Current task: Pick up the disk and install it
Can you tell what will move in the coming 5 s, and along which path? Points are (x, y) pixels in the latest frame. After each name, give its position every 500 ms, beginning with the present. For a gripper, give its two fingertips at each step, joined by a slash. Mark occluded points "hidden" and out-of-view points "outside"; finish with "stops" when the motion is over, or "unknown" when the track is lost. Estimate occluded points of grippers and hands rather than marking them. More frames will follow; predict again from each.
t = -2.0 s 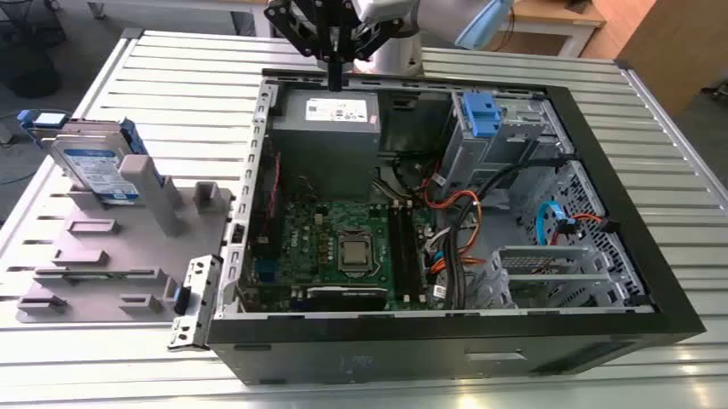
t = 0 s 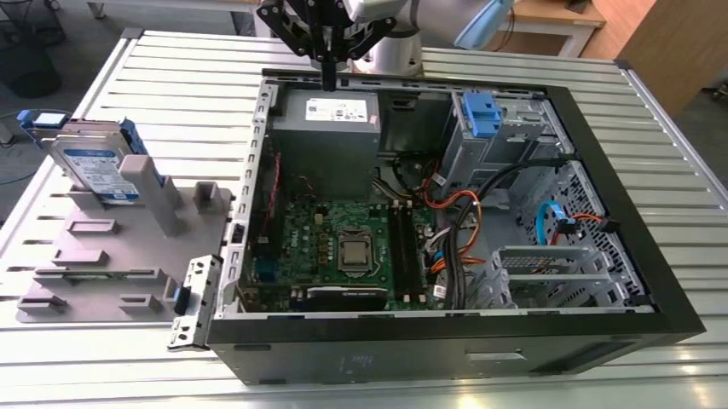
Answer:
gripper: (332, 88)/(332, 88) (332, 88)/(332, 88) (330, 88)/(329, 88) (328, 87)/(327, 87) (327, 87)/(327, 87) (327, 87)/(326, 87) (322, 87)/(322, 87) (314, 87)/(313, 87) (304, 87)/(304, 87) (294, 87)/(293, 87) (286, 87)/(285, 87)

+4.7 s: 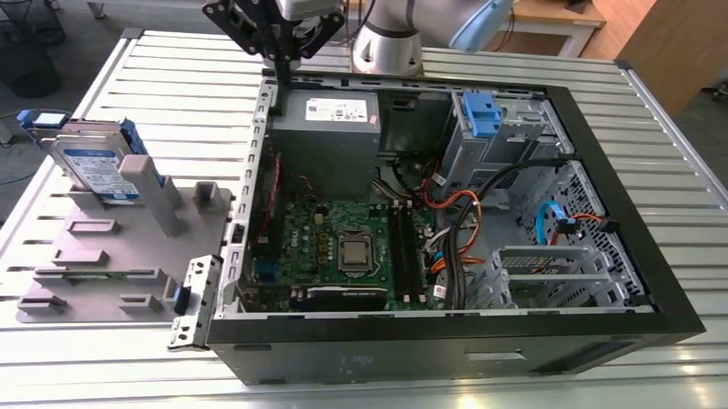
gripper: (290, 87)/(290, 87) (284, 87)/(284, 87) (284, 87)/(283, 87) (283, 87)/(283, 87) (280, 86)/(280, 86) (274, 86)/(273, 86) (269, 86)/(268, 86) (269, 86)/(268, 86) (267, 86)/(267, 86) (261, 86)/(261, 86) (252, 86)/(251, 86)

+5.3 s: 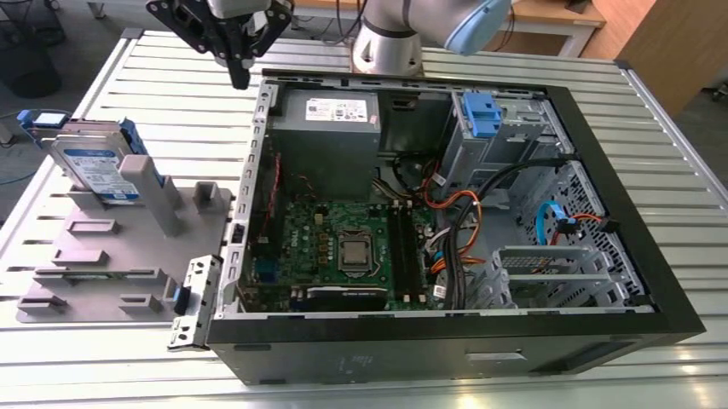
gripper: (246, 86)/(246, 86) (235, 85)/(235, 85) (221, 85)/(221, 85) (211, 85)/(210, 85) (210, 85)/(210, 85) (209, 85)/(209, 85) (205, 85)/(205, 85) (199, 86)/(198, 86) (193, 86)/(192, 86) (186, 86)/(186, 86) (185, 86)/(185, 86)

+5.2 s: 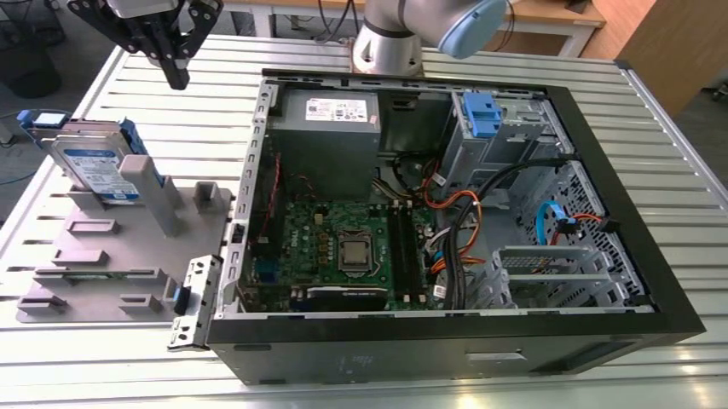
gripper: (185, 86)/(185, 86) (185, 86)/(184, 86) (180, 86)/(180, 86) (172, 86)/(172, 86) (170, 86)/(170, 86) (170, 86)/(170, 86) (170, 86)/(170, 86) (166, 86)/(165, 86) (158, 86)/(158, 86) (150, 85)/(150, 85) (142, 85)/(142, 85)

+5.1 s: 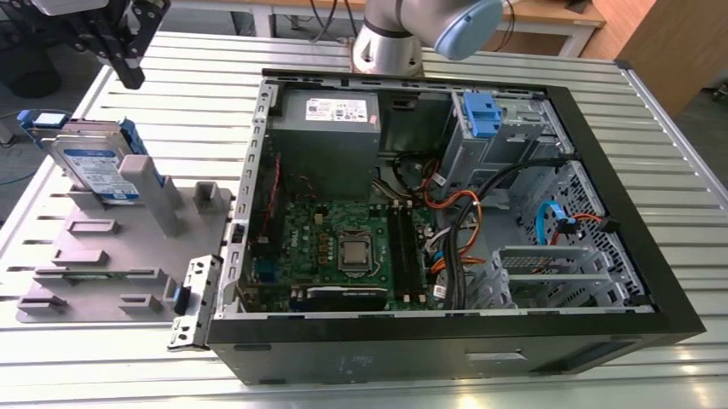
gripper: (140, 85)/(140, 85) (135, 85)/(134, 85) (134, 85)/(134, 85) (134, 85)/(134, 85) (134, 85)/(134, 85) (128, 87)/(128, 87) (121, 90)/(120, 90) (115, 95)/(114, 95) (104, 99)/(103, 99) (97, 104)/(96, 104) (90, 110)/(89, 110)

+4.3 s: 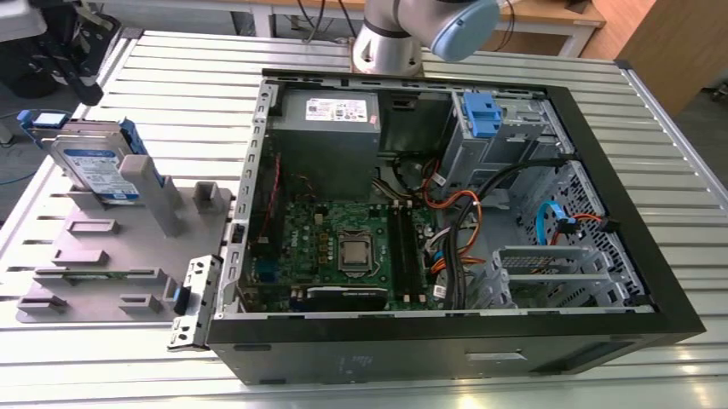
gripper: (99, 102)/(98, 102) (93, 108)/(92, 108) (86, 113)/(85, 113) (81, 118)/(81, 118) (79, 121)/(79, 121) stops

